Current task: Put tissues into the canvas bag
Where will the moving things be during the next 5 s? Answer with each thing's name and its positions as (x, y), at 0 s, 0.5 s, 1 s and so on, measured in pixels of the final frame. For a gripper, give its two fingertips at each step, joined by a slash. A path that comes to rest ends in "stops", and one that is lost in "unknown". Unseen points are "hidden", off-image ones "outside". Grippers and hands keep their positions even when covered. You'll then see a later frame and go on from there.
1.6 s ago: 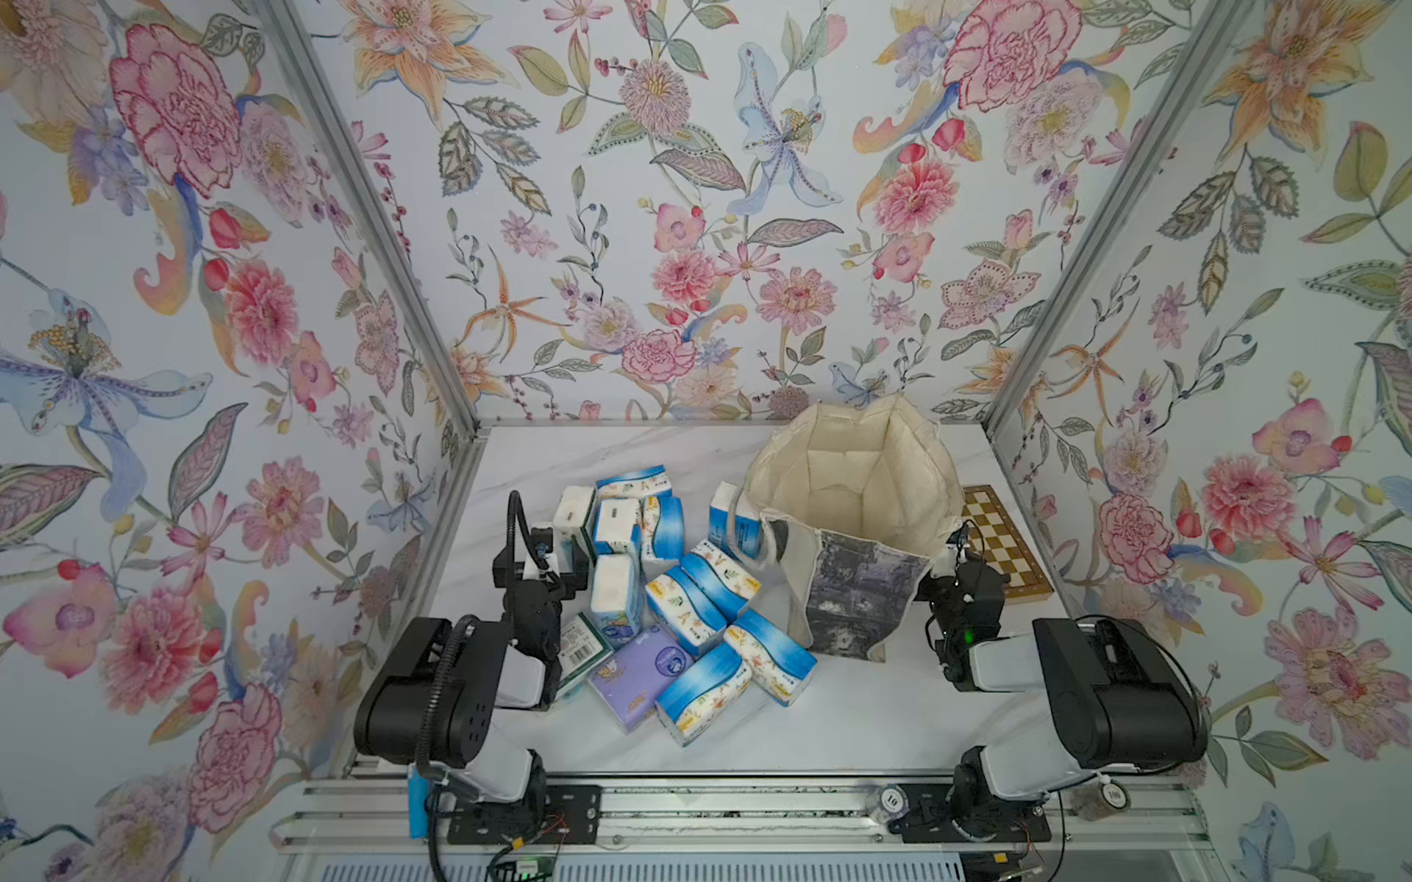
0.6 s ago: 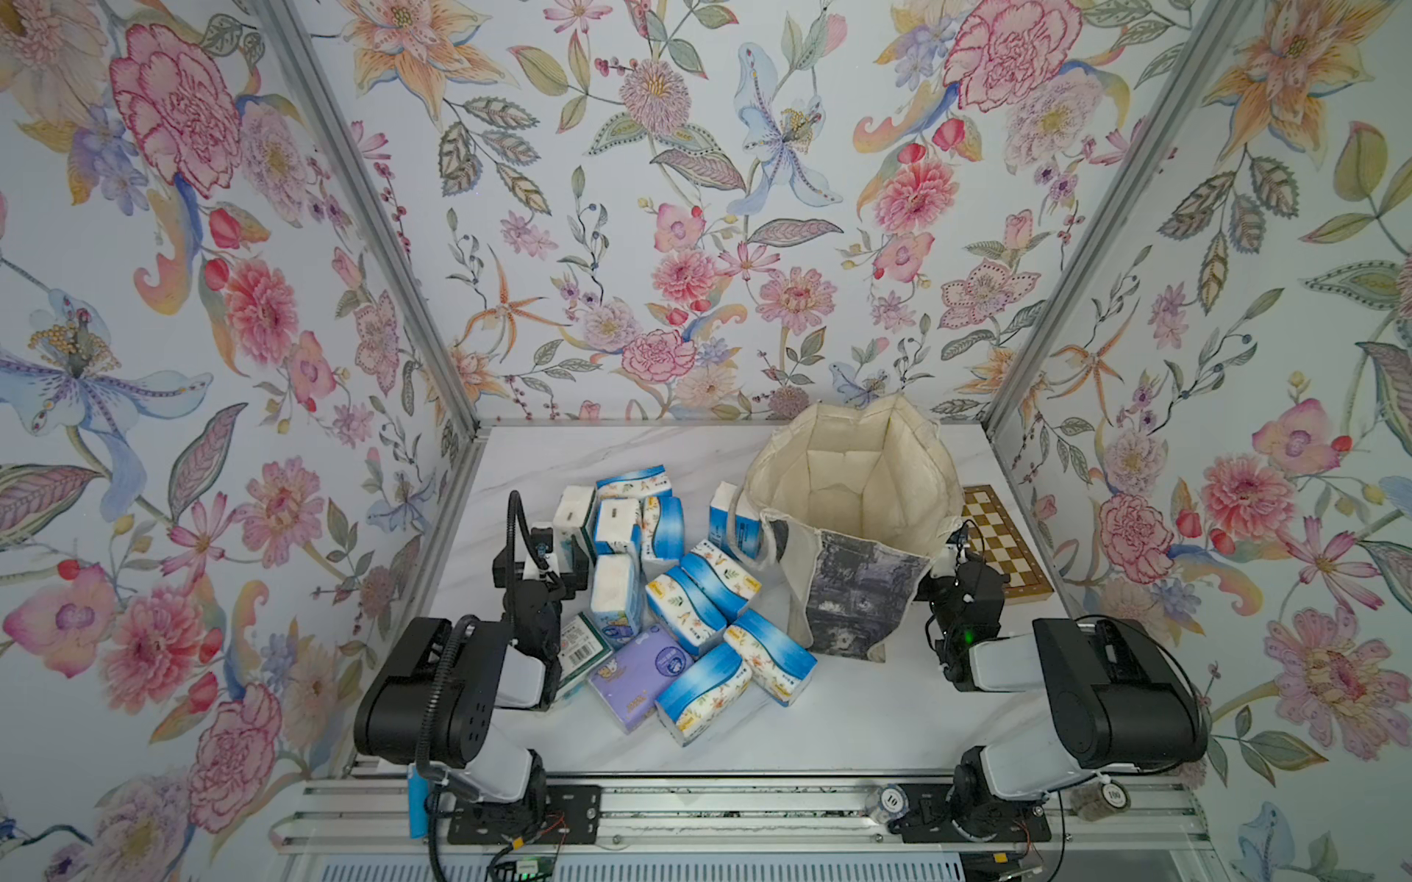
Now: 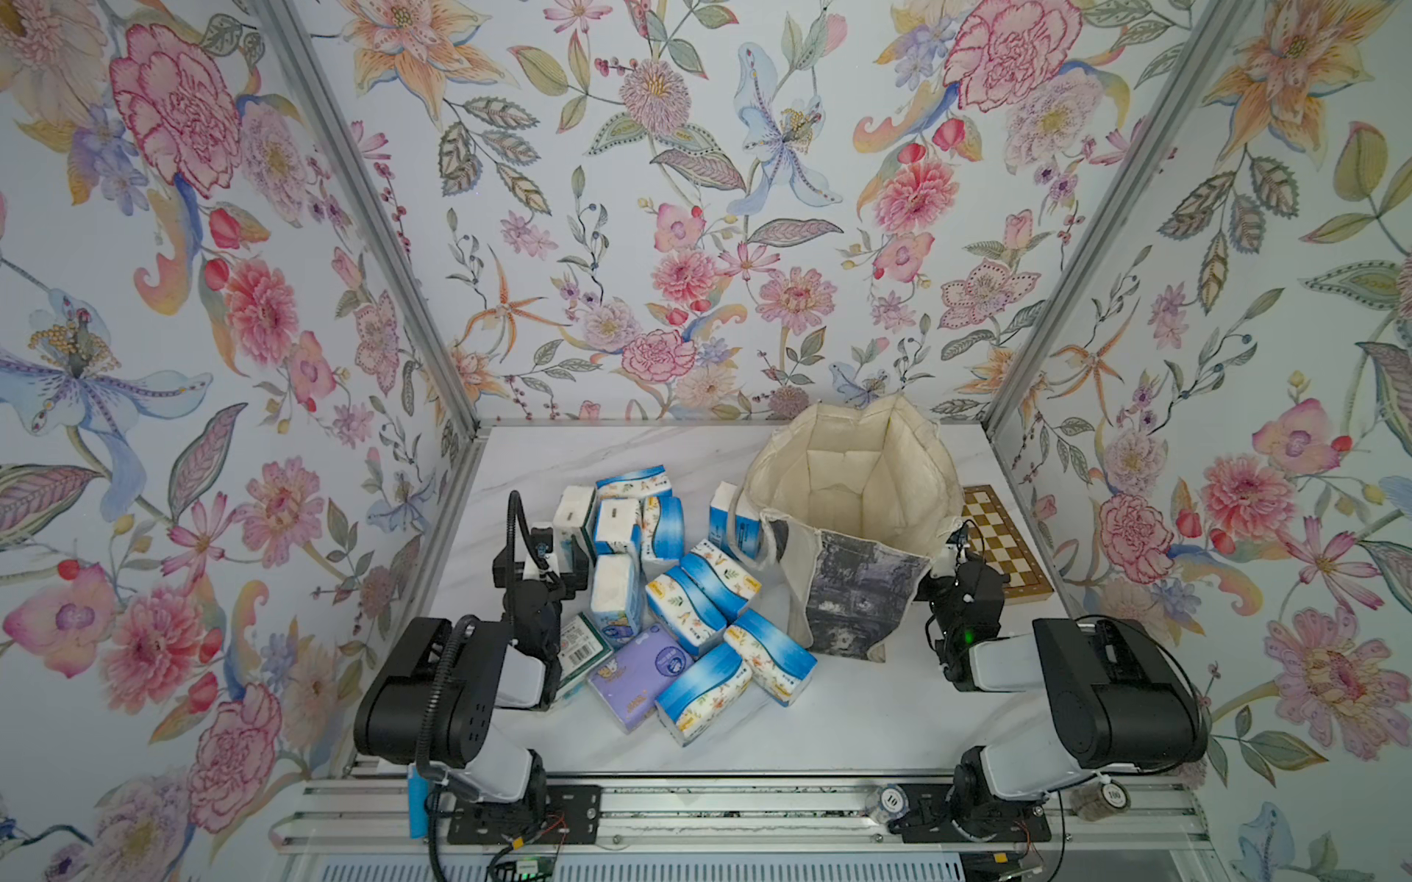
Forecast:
light blue tissue pack: (615, 598) (615, 598) (615, 598) (615, 598) (615, 598) (615, 598) (615, 598) (615, 598) (618, 557) (683, 464) (808, 400)
left gripper: (510, 542)/(576, 542) (482, 524)/(544, 521) (453, 506)/(512, 500) (457, 490)/(512, 483) (525, 485)/(576, 478) (550, 493)/(593, 489) (570, 533)/(615, 530) (588, 574)/(636, 573) (591, 544)/(636, 547) (652, 453)/(690, 465) (785, 386)/(806, 411)
right gripper: (924, 564)/(980, 547) (970, 572)/(1018, 555) (1015, 581)/(1056, 563) (1050, 520)/(1092, 472) (805, 485)/(843, 432) (706, 588)/(731, 555) (758, 538)/(794, 509) (812, 488)/(861, 463) (843, 471)/(886, 457) (871, 468)/(903, 466) (924, 486)/(940, 476)

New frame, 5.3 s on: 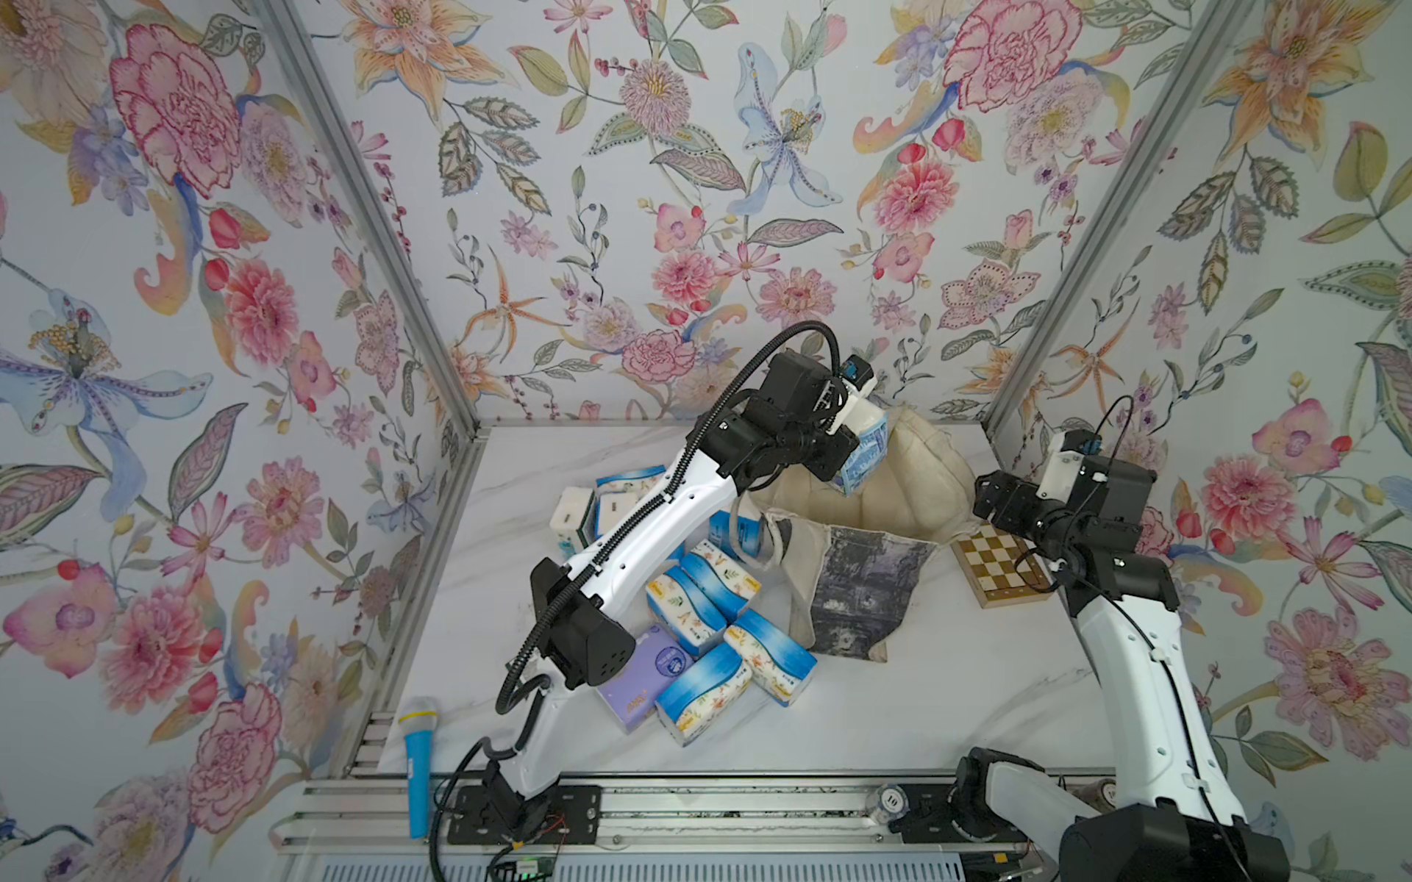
light blue tissue pack: (856, 445) (847, 461) (834, 485) (852, 538) stops
green and white tissue box: (576, 527) (576, 527) (576, 527) (576, 527) (576, 527) (576, 527) (576, 527) (576, 527) (574, 527) (716, 444) (817, 431)
left gripper: (847, 426)/(854, 454) (841, 439)/(847, 467) (834, 450)/(852, 476) (803, 426)/(832, 450) (647, 461)/(690, 472) (552, 487)/(604, 490) (552, 505)/(600, 509) (553, 510)/(598, 515) (556, 514)/(593, 518) (690, 428)/(718, 444) (799, 413)/(817, 435)
right gripper: (973, 507)/(980, 476) (960, 516)/(955, 490) (951, 509)/(942, 485) (935, 496)/(929, 483) (927, 495)/(922, 483) stops

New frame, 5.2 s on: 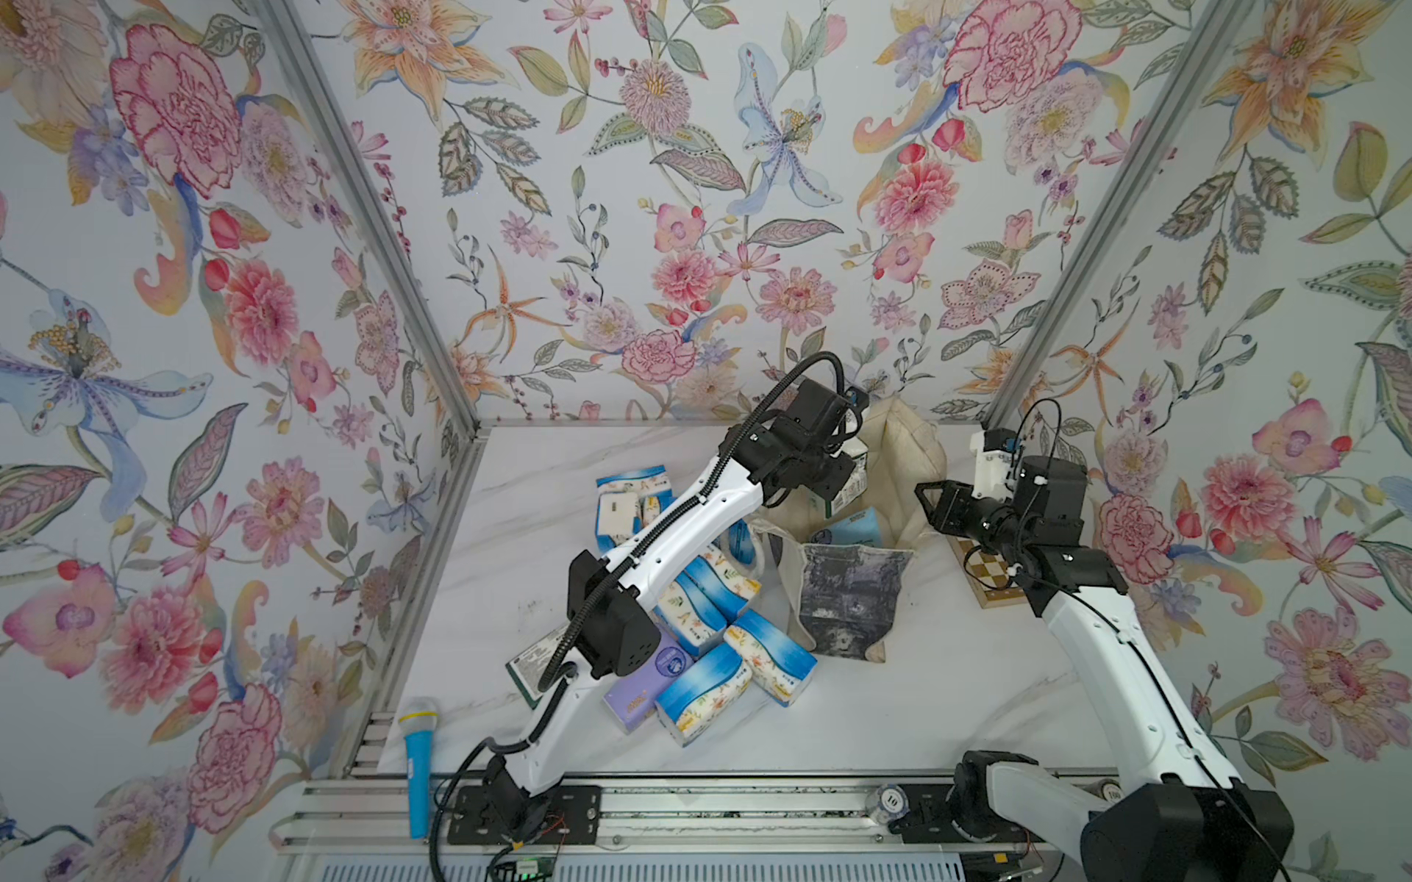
green and white tissue box: (836, 474) (821, 503) (838, 505) stops
blue and white floral tissue pack: (618, 536) (618, 536) (618, 536) hidden (618, 536) (618, 536) (618, 536) (613, 527) (703, 472) (832, 407) (832, 491)
left gripper: (832, 454)/(847, 476) (816, 478)/(836, 501) (812, 430)/(841, 454) (697, 439)/(735, 453) (609, 491)/(655, 493) (605, 506)/(653, 508) (603, 521)/(650, 523) (597, 512)/(636, 516) (683, 456)/(716, 468) (811, 389)/(837, 412) (829, 476)/(842, 504)

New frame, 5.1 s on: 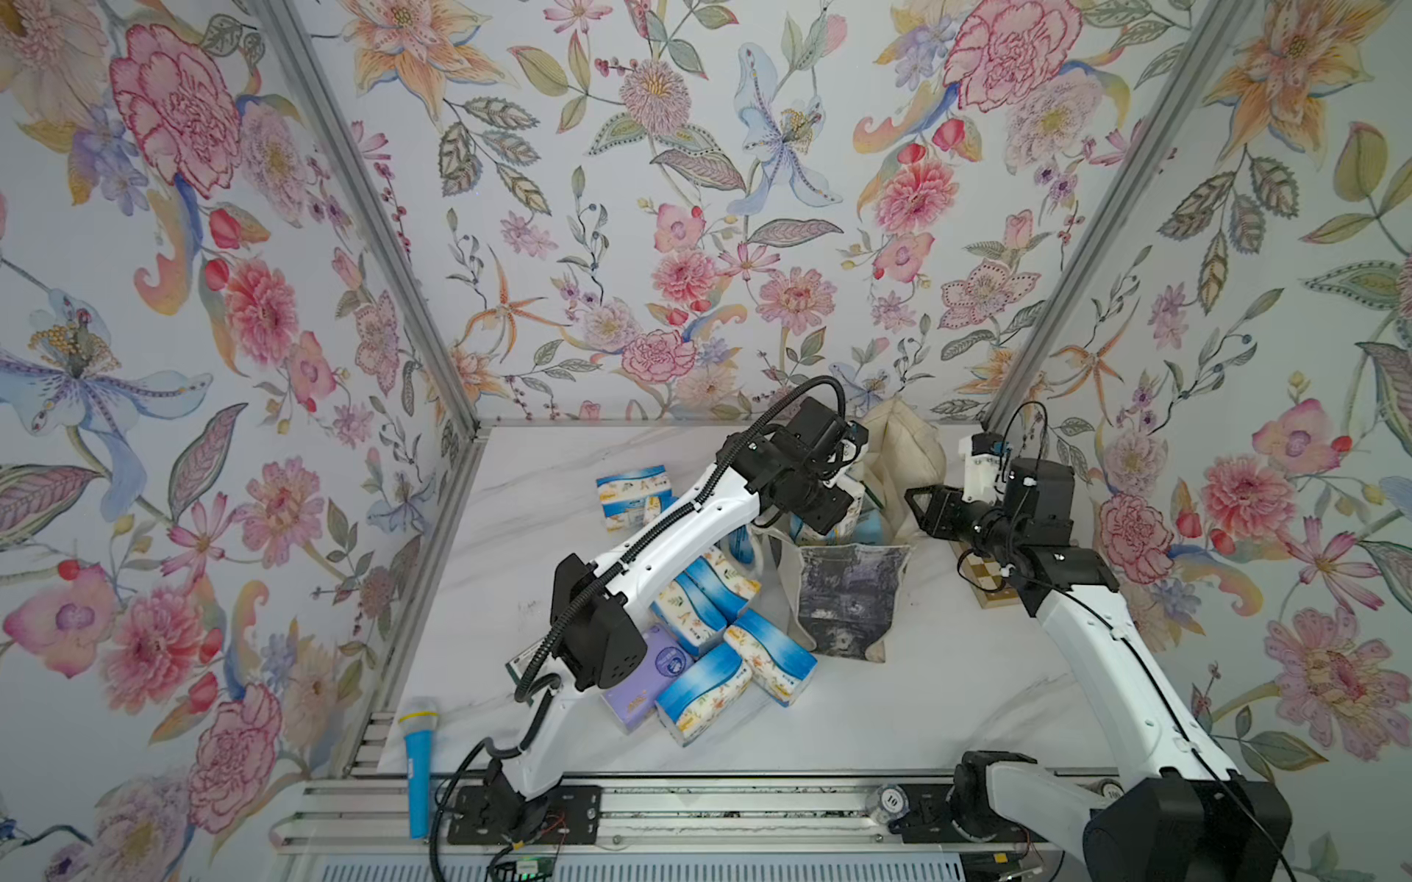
left gripper: (832, 487)/(843, 516) (830, 493)/(849, 524) (830, 468)/(859, 497) (757, 449)/(789, 469) (628, 460)/(669, 468) (617, 465)/(649, 486) (624, 467)/(647, 493) (623, 471)/(643, 498) (621, 475)/(639, 504) (617, 481)/(632, 509) (613, 486)/(626, 515)

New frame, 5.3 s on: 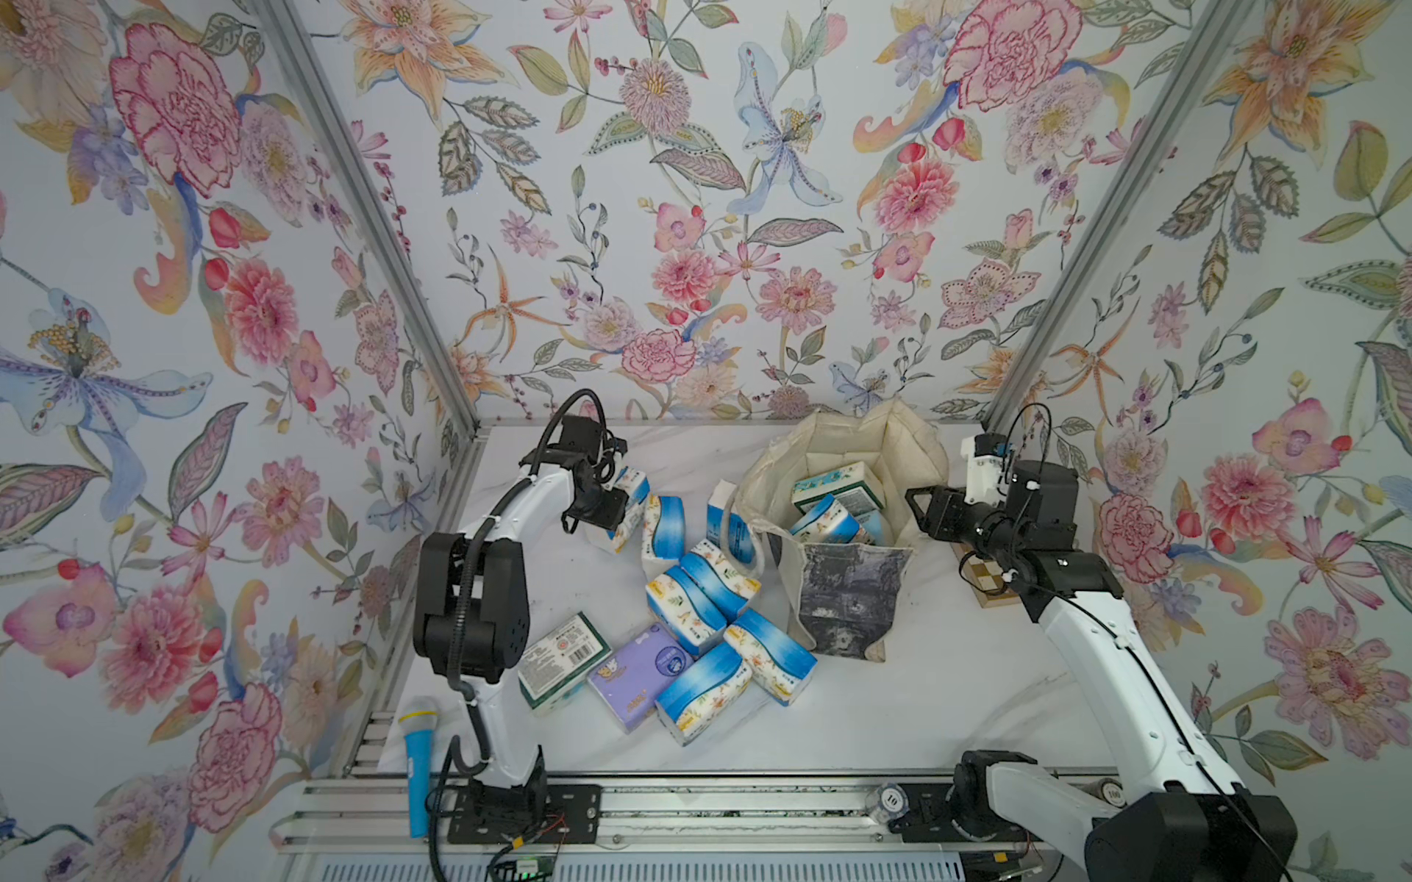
canvas bag: (845, 523) (845, 523) (845, 523) (845, 523) (845, 523) (845, 523) (845, 523) (845, 522) (847, 519) (858, 486) (862, 501)
light blue tissue pack: (849, 540) (849, 540) (849, 540) (849, 540) (849, 540) (849, 540) (849, 540) (850, 540) (851, 538) (860, 506) (863, 519)
green and white tissue box: (836, 494) (836, 494) hidden hidden (836, 494) (836, 494) (836, 494) (837, 494) (838, 494) (851, 469) (850, 482)
blue and white floral tissue pack: (825, 525) (825, 525) (825, 525) (829, 530) (838, 537) (841, 538) (841, 538) (842, 538) (846, 540) (860, 537) (864, 548)
blue and white floral tissue pack: (622, 507) (773, 401) (837, 460) (838, 498) (827, 508) (825, 507) (825, 507) (825, 507) (827, 505) (834, 500) (840, 511)
left gripper: (611, 490)/(622, 518) (742, 399)/(766, 428) (819, 450)/(835, 481) (828, 487)/(841, 519) (833, 463)/(858, 493) (787, 418)/(814, 443) (764, 432)/(785, 460) (767, 442)/(781, 469) (773, 447)/(781, 464) (790, 425)/(795, 438) (796, 431)/(802, 445)
right gripper: (909, 501)/(905, 490) (911, 502)/(906, 491) (913, 503)/(909, 492) (913, 503)/(909, 492) (913, 503)/(909, 492) (914, 503)/(910, 492) (915, 505)/(911, 494) (917, 504)/(913, 493) (927, 497)/(923, 486) (938, 480)/(933, 469) (942, 492)/(939, 479)

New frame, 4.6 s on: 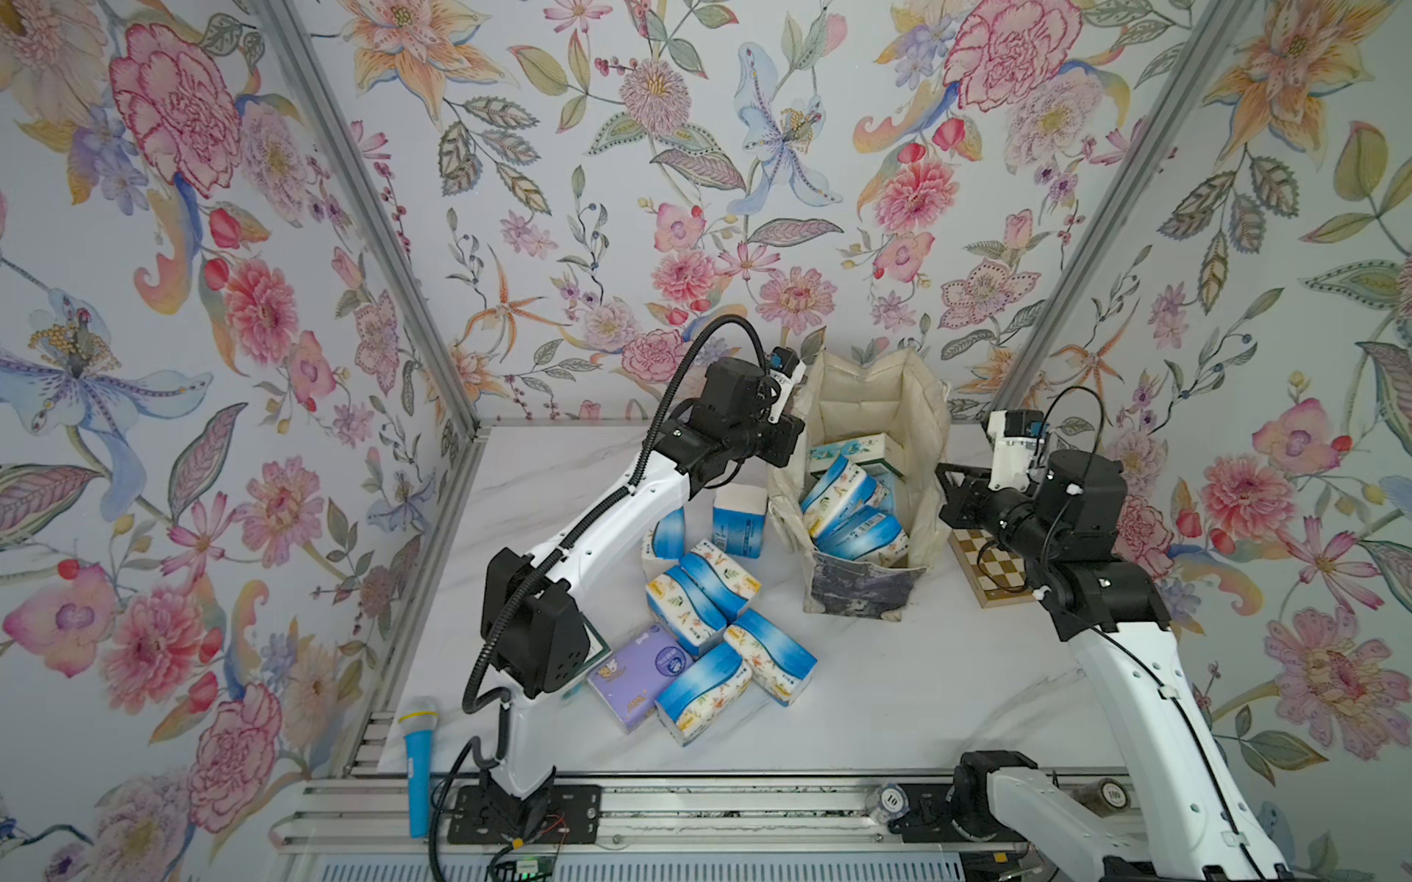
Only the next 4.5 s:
canvas bag: (860, 478) (863, 507) (867, 508) stops
light blue tissue pack: (863, 498) (863, 525) (863, 526) (863, 528) (863, 529) (863, 529) (863, 529) (863, 529) hidden (863, 529)
green and white tissue box: (854, 463) (849, 487) (849, 489) (849, 491) (849, 492) (849, 492) (849, 492) (849, 492) hidden (849, 492)
blue and white floral tissue pack: (770, 655) (770, 655) (770, 655) (770, 655) (770, 655) (770, 655) (768, 655) (770, 644) (843, 503) (883, 443)
right gripper: (940, 476)/(935, 465) (942, 496)/(940, 483) (873, 566)/(883, 544) (803, 635)/(826, 605) (763, 679)/(795, 643) (769, 682)/(801, 647) (770, 675)/(800, 648) (779, 666)/(810, 639) (849, 547)/(905, 523) (880, 474)/(918, 461)

